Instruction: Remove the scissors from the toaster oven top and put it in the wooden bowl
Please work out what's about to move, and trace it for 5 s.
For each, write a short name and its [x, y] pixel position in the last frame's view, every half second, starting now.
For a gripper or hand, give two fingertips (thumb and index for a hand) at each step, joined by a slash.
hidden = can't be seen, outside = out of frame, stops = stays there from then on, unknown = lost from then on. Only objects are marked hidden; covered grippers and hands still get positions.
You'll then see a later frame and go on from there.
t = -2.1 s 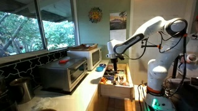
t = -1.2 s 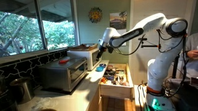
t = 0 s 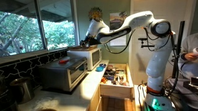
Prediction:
human hand: [193, 54]/[196, 57] [194, 59]/[197, 62] [191, 59]/[194, 63] [189, 58]/[192, 61] [189, 63]/[192, 66] [187, 61]/[190, 64] [188, 58]/[192, 62] [189, 56]/[193, 59] [188, 58]/[193, 62] [189, 59]/[193, 63] [190, 60]/[194, 64]
gripper: [88, 46]/[82, 47] [90, 46]/[82, 48] [82, 49]/[74, 50] [79, 49]/[71, 49] [75, 53]/[67, 52] [74, 58]/[66, 56] [72, 59]/[64, 57] [72, 55]/[63, 54] [72, 54]/[64, 55] [74, 56]/[66, 58] [72, 58]/[65, 61]

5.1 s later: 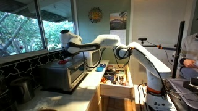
red-handled scissors: [63, 62] [65, 62] [68, 61] [65, 56] [56, 53] [53, 56] [52, 65] [50, 84] [48, 94] [50, 104] hidden
human hand: [191, 60]/[194, 64] [189, 61]/[192, 64] [188, 59]/[192, 62] [196, 47]/[197, 49] outside outside outside outside outside outside outside
gripper: [72, 58]/[65, 61] [74, 59]/[69, 61] [72, 60]/[71, 60] [69, 54]/[69, 54] [61, 49]/[61, 49] [55, 53]/[55, 53] [60, 61]/[58, 61] [58, 80]/[57, 81] [57, 88]/[56, 88] [55, 102]/[54, 103] [51, 105]/[50, 106]

